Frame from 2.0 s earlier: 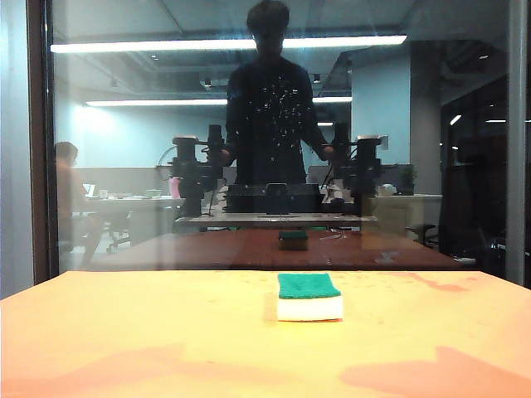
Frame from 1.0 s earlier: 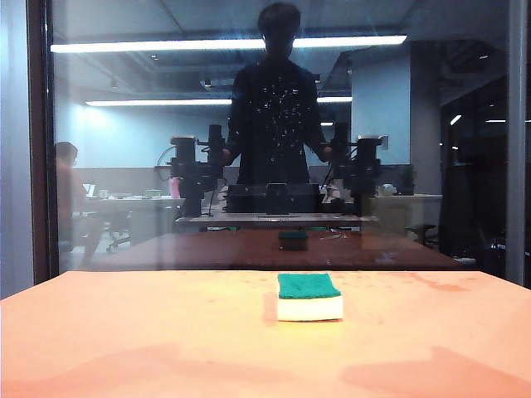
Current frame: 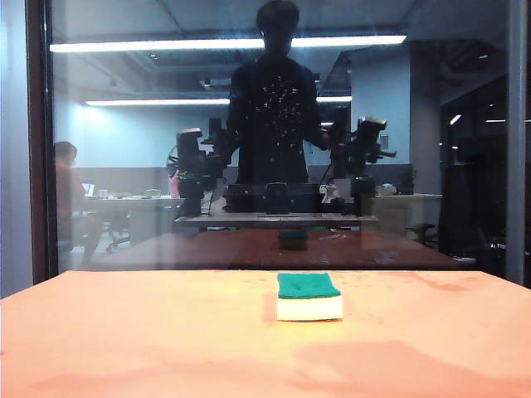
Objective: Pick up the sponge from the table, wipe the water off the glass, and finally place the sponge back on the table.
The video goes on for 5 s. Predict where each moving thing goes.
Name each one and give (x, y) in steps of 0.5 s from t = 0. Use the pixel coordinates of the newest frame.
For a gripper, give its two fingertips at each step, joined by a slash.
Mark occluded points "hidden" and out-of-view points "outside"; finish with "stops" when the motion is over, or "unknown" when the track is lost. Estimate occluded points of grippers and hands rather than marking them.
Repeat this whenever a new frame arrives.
green and yellow sponge: (309, 297) (309, 297) (309, 297) (309, 297) (309, 297) (309, 297) (309, 297) (308, 290) (311, 287) (320, 273) (328, 218)
robot's left gripper: outside outside outside/(5, 113) (1, 121)/(9, 112) (1, 120)/(9, 111) (1, 119)/(9, 110) (1, 119)/(9, 110) (1, 119)/(9, 110) (1, 119)/(9, 110) (1, 119)/(9, 110) outside/(1, 101)
robot's right gripper: outside (502, 75)/outside (379, 149)/(419, 180) (331, 194)/(366, 220) (306, 245)/(344, 272) (298, 268)/(336, 292) (308, 289)/(334, 305) (319, 291)/(321, 292) (319, 283)/(321, 284) (327, 267)/(328, 267) (336, 211)/(337, 212)

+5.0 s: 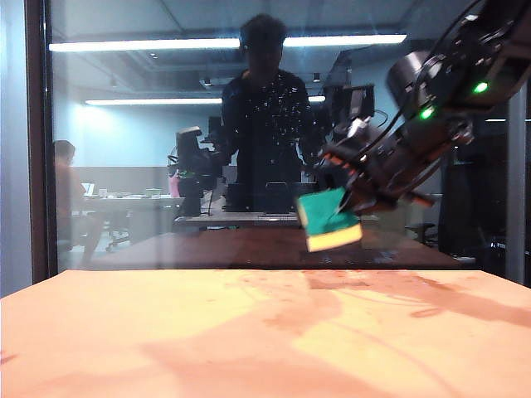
green and yellow sponge: (329, 220) (325, 165) (322, 117) (316, 90) (306, 104) (307, 161) (303, 113) (298, 46) (282, 127) (285, 160) (293, 87)
robot's left gripper: outside/(1, 102) outside/(0, 81) outside stops
robot's right gripper: (335, 212)/(336, 213) (333, 161)/(334, 161) (331, 108)/(332, 108) (321, 80)/(323, 81) (313, 97)/(315, 98) (314, 166)/(315, 166) (309, 108)/(310, 108) (305, 36)/(306, 36) (284, 123)/(285, 123) (291, 158)/(292, 158) (304, 68)/(305, 68)

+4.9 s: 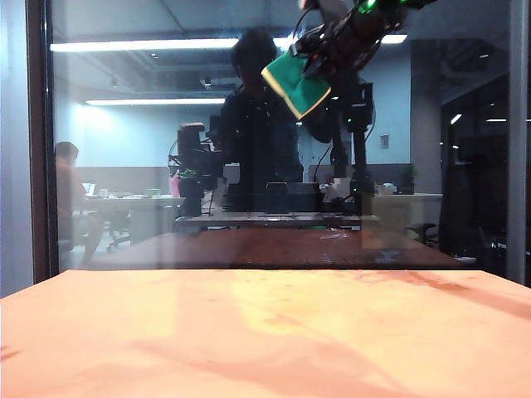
green and yellow sponge: (296, 83) (278, 110) (275, 150) (278, 100) (261, 100) (261, 155) (291, 108) (311, 78) (355, 59) (385, 90) (398, 129)
robot's right gripper: (302, 73)/(304, 73) (294, 78)/(295, 78) (279, 150)/(280, 150) (283, 86)/(284, 86) (267, 80)/(269, 80) (264, 161)/(265, 161) (287, 126)/(288, 126) (319, 56)/(320, 56) (357, 55)/(358, 55) (392, 71)/(393, 71) (413, 116)/(414, 117)

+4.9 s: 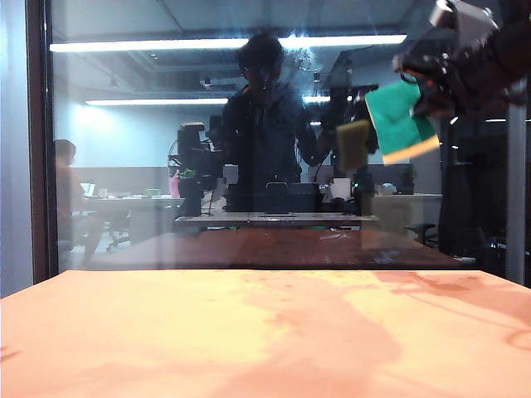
green and yellow sponge: (402, 121) (378, 168) (335, 224) (311, 253) (297, 275) (288, 297) (282, 313) stops
robot's left gripper: outside outside/(0, 62) outside/(1, 62) outside/(2, 61) outside/(2, 61) outside/(4, 60) outside/(4, 60) outside outside outside outside
robot's right gripper: (410, 108)/(412, 108) (401, 147)/(402, 148) (350, 207)/(352, 209) (323, 257)/(325, 258) (302, 254)/(316, 270) (323, 221)/(324, 222) (415, 157)/(417, 158) (500, 103)/(501, 104) outside outside outside

